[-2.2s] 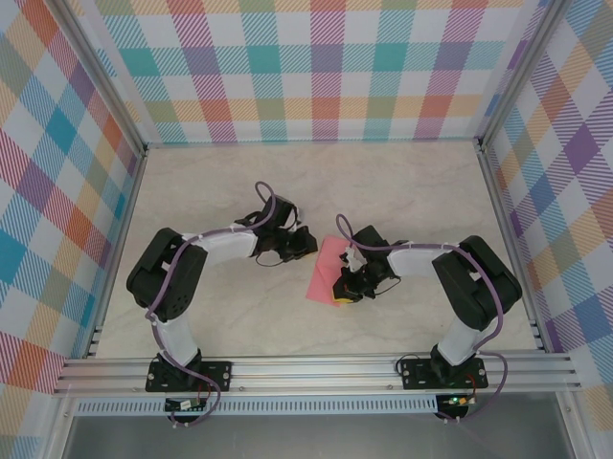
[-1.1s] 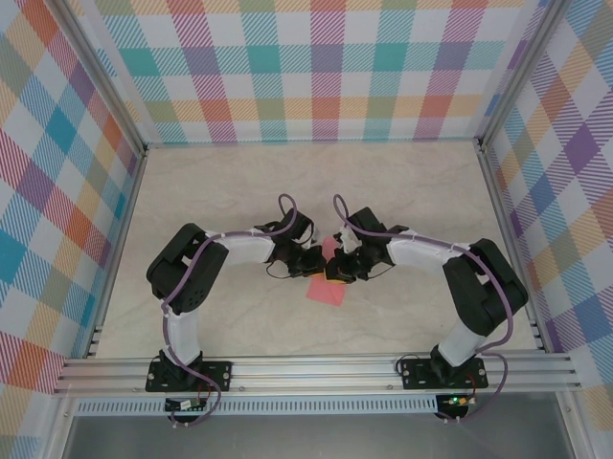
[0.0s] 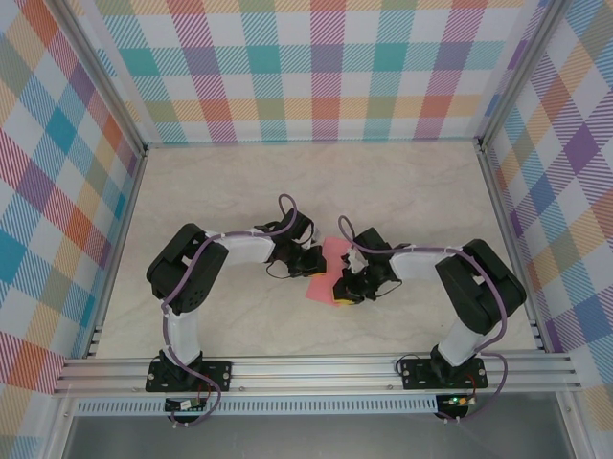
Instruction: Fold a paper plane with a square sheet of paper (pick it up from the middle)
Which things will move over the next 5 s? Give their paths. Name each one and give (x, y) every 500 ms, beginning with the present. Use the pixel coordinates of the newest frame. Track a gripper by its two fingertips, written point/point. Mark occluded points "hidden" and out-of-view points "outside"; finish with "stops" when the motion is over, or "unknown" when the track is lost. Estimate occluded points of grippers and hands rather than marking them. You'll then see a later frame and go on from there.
pink sheet of paper: (331, 271) (331, 271) (331, 271) (331, 271) (331, 271) (331, 270) (331, 268) (335, 257) (364, 243) (364, 264) (343, 270)
robot's left gripper: (324, 273)/(325, 273) (324, 273)/(325, 273) (324, 273)/(325, 272) (324, 273)/(326, 272) (324, 273)/(326, 272) (323, 272)/(325, 272) (322, 269)/(325, 268) (311, 255)/(315, 254) (264, 249)/(274, 244) (235, 252)/(247, 245) (231, 257)/(244, 248)
robot's right gripper: (333, 301)/(335, 301) (337, 307)/(339, 307) (343, 283)/(354, 287) (341, 276)/(351, 281) (339, 272)/(346, 276) (336, 272)/(344, 277) (336, 276)/(341, 279) (339, 266)/(340, 267) (375, 244)/(375, 244) (360, 265)/(361, 265) (319, 275)/(328, 272)

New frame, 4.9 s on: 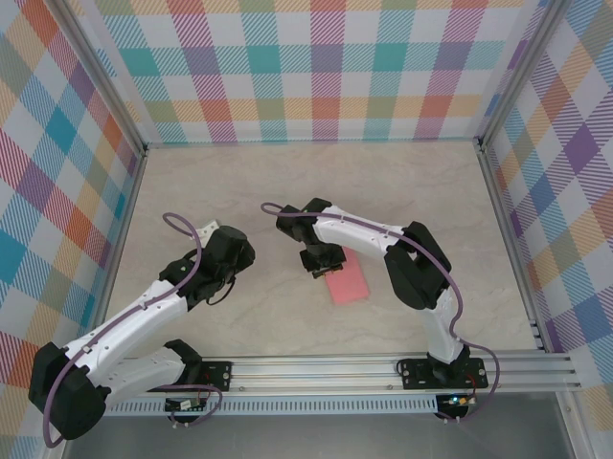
pink sheet of paper: (343, 270) (343, 270) (343, 270) (343, 270) (337, 272) (332, 272) stops
robot's left gripper: (231, 255)/(244, 247) (259, 260)/(274, 253) (314, 264)/(325, 260) (318, 266)/(327, 263) (319, 265)/(327, 262) (315, 257)/(323, 254) (318, 265)/(325, 263) (317, 268)/(324, 266) (316, 267)/(325, 265) (314, 279)/(332, 286) (319, 293)/(335, 312)
robot's right gripper: (325, 274)/(334, 271) (330, 262)/(347, 262) (344, 256)/(360, 262) (344, 262)/(356, 267) (346, 272)/(352, 276) (341, 274)/(346, 277) (341, 275)/(348, 280) (334, 265)/(342, 270) stops

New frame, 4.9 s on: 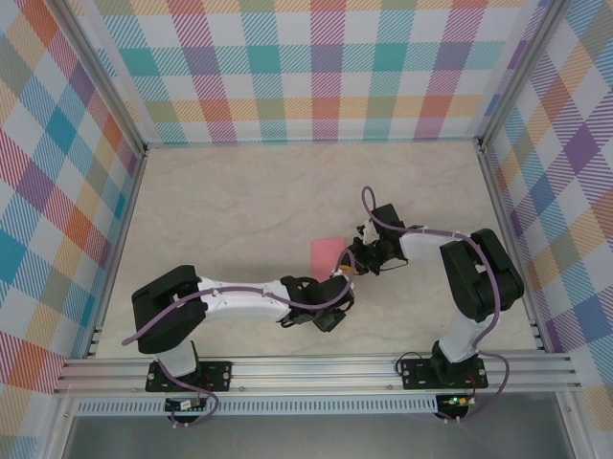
robot's left gripper: (318, 296)/(334, 314) (326, 290)/(338, 305) (329, 295)/(330, 296) (327, 293)/(327, 293) (326, 292)/(326, 292) (327, 289)/(327, 289) (321, 288)/(321, 288) (319, 283)/(319, 283) stops
robot's right gripper: (338, 266)/(341, 268) (339, 268)/(341, 269) (339, 268)/(342, 270) (339, 267)/(346, 271) (342, 254)/(344, 256) (329, 253)/(332, 254) (332, 259)/(335, 260) stops

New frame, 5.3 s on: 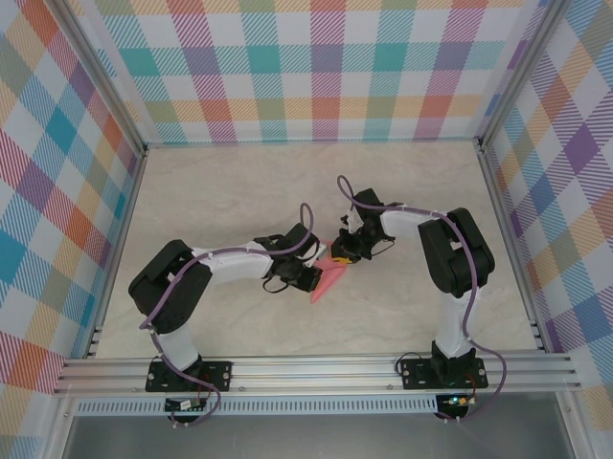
robot's left gripper: (314, 283)/(314, 283) (314, 284)/(314, 284) (314, 284)/(314, 284) (314, 284)/(314, 284) (314, 284)/(314, 284) (313, 283)/(315, 284) (311, 267)/(319, 268) (320, 280)/(322, 279) (325, 287)/(327, 286) (322, 292)/(324, 291) (318, 295)/(320, 295)
robot's right gripper: (332, 259)/(335, 260) (333, 256)/(338, 258) (335, 267)/(337, 268) (325, 272)/(327, 273) (326, 277)/(328, 278) stops

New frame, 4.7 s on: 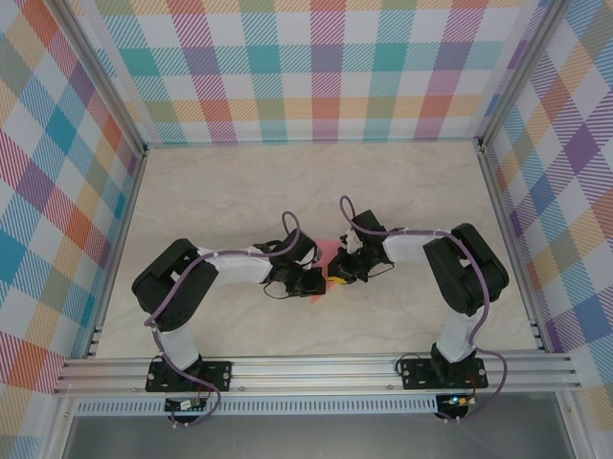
robot's left gripper: (321, 293)/(323, 292) (316, 297)/(319, 297) (311, 301)/(314, 301) (308, 292)/(312, 292) (320, 292)/(323, 292) (314, 300)/(316, 299) (306, 302)/(309, 301) (320, 290)/(321, 290) stops

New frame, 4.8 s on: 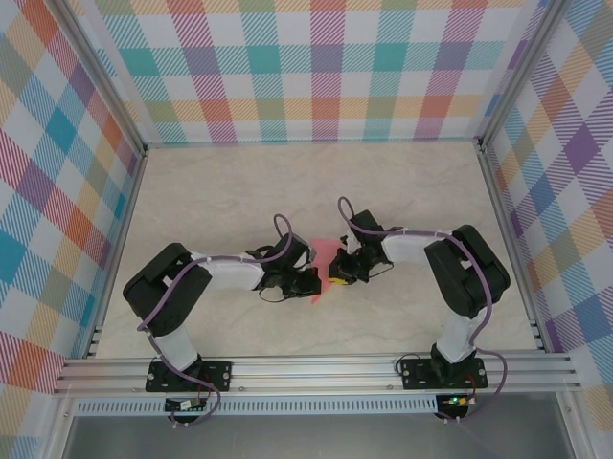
robot's left gripper: (318, 292)/(318, 292) (318, 291)/(318, 291) (318, 291)/(318, 291) (316, 291)/(317, 291) (313, 291)/(315, 291) (323, 286)/(325, 285) (317, 296)/(319, 295) (306, 306)/(308, 305) (314, 270)/(316, 270) (310, 282)/(312, 282) (311, 282)/(312, 282)
robot's right gripper: (330, 278)/(332, 279) (336, 267)/(338, 268) (345, 256)/(349, 258) (324, 273)/(326, 274) (325, 277)/(327, 278) (325, 277)/(327, 278) (325, 277)/(327, 278) (325, 277)/(327, 277) (325, 276)/(327, 277) (325, 275)/(328, 276) (334, 259)/(347, 264)

